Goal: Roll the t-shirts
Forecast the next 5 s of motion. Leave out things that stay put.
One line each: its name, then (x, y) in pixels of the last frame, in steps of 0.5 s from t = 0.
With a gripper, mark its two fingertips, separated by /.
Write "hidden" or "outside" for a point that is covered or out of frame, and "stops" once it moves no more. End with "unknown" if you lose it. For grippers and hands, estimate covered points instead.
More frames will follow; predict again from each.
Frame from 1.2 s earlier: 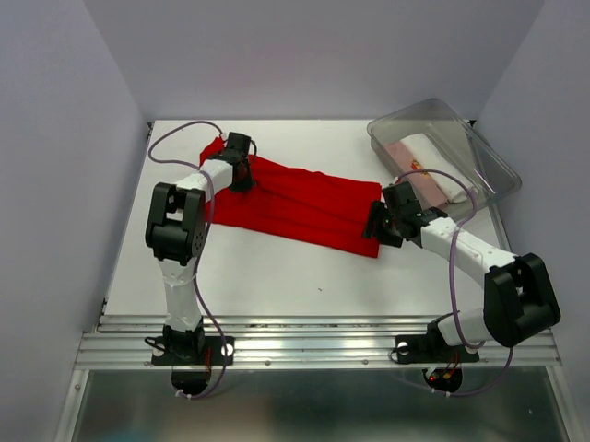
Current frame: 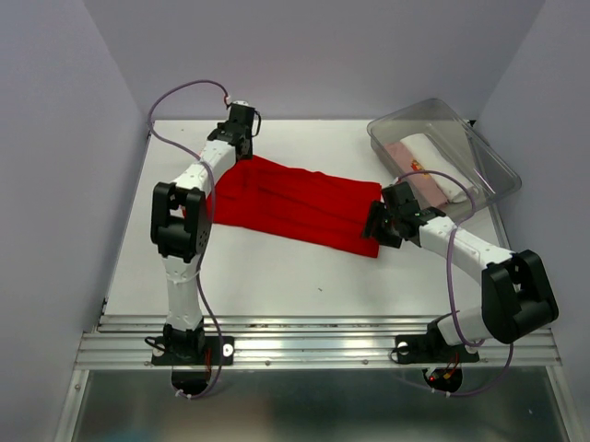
robot's left gripper: (226, 154)/(240, 154) (231, 205)/(242, 200) (234, 199)/(245, 193) (235, 192)/(238, 190) (236, 184)/(236, 184) (227, 175)/(233, 172) (220, 183)/(234, 176) (220, 184)/(235, 175) (225, 191)/(236, 182) (229, 199)/(240, 190) (231, 194)/(241, 184)
robot's right gripper: (363, 235)/(379, 241) (363, 239)/(379, 244) (363, 237)/(379, 243) (363, 238)/(379, 243) (362, 237)/(380, 243) (362, 229)/(383, 236) (362, 227)/(385, 235) (362, 221)/(386, 229) stops

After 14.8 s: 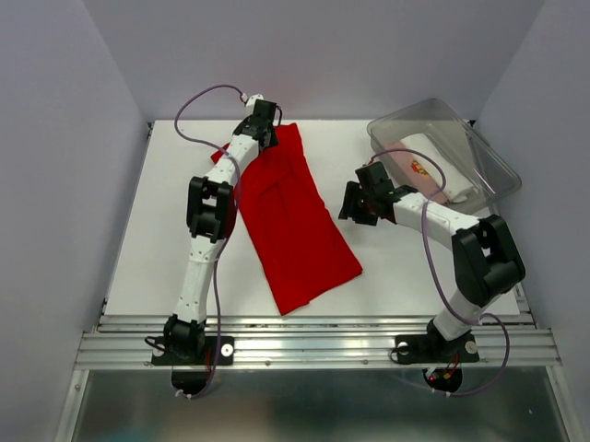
robot's left gripper: (262, 145)/(270, 143) (261, 146)/(270, 144) (266, 146)/(266, 146) (271, 148)/(271, 148) (276, 135)/(276, 135) (282, 136)/(282, 136) (283, 141)/(283, 141) (281, 143)/(281, 143) stops
robot's right gripper: (341, 216)/(356, 220) (340, 216)/(355, 220) (340, 217)/(355, 220) (341, 221)/(356, 225) (341, 221)/(356, 225) (341, 222)/(356, 225) (322, 195)/(336, 200) (289, 174)/(300, 181) (284, 163)/(293, 170) (285, 166)/(293, 173) (290, 170)/(290, 170)

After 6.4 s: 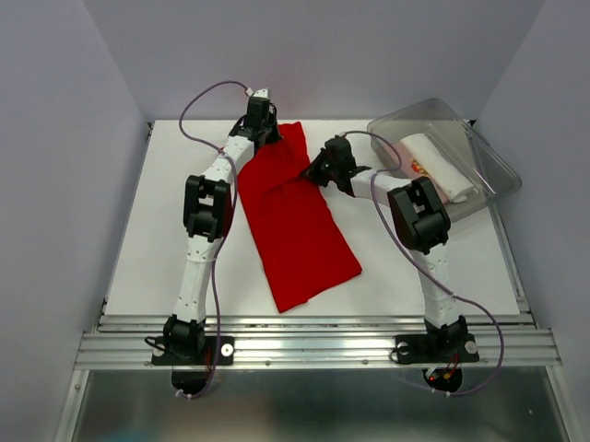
red t-shirt: (290, 219) (292, 221) (294, 222) (296, 223) (297, 225) (299, 226) (301, 228) (302, 229) (304, 230) (305, 229) (304, 225)
robot's left gripper: (277, 136)/(277, 136) (287, 137)/(287, 137) (288, 137)/(288, 137) (279, 138)/(292, 136) (235, 131)/(235, 131) (236, 150)/(236, 150) (239, 147)/(239, 147) (262, 147)/(262, 147) (261, 141)/(261, 141) (266, 187)/(266, 187) (271, 184)/(271, 184)
robot's right gripper: (300, 175)/(300, 175) (304, 177)/(304, 177) (306, 177)/(306, 177) (310, 168)/(316, 173) (299, 157)/(299, 157) (299, 170)/(299, 170) (305, 174)/(305, 174) (325, 188)/(325, 188) (326, 165)/(326, 165) (329, 185)/(329, 185) (329, 185)/(329, 185)

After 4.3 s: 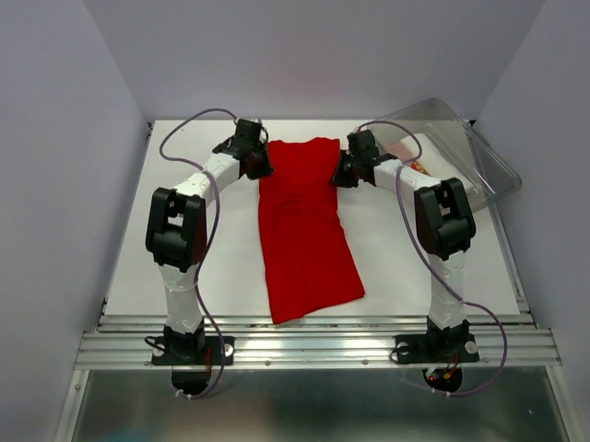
red t-shirt: (305, 231) (304, 227) (304, 222) (303, 218) (303, 214) (302, 209) (302, 207) (302, 207) (303, 208) (304, 211) (306, 214)
robot's left gripper: (270, 174)/(270, 174) (268, 191)/(268, 191) (275, 170)/(275, 170) (267, 172)/(267, 172) (262, 180)/(262, 180) (252, 237)/(252, 237) (250, 241)/(250, 241) (250, 242)/(250, 242) (250, 244)/(250, 244) (250, 267)/(259, 262) (250, 296)/(262, 289)
robot's right gripper: (329, 183)/(329, 183) (330, 190)/(330, 190) (328, 173)/(328, 173) (335, 166)/(338, 167) (336, 193)/(339, 194) (343, 248)/(344, 248) (345, 256)/(345, 256) (344, 248)/(344, 248) (337, 255)/(337, 255) (350, 260)/(355, 260) (350, 277)/(363, 281)

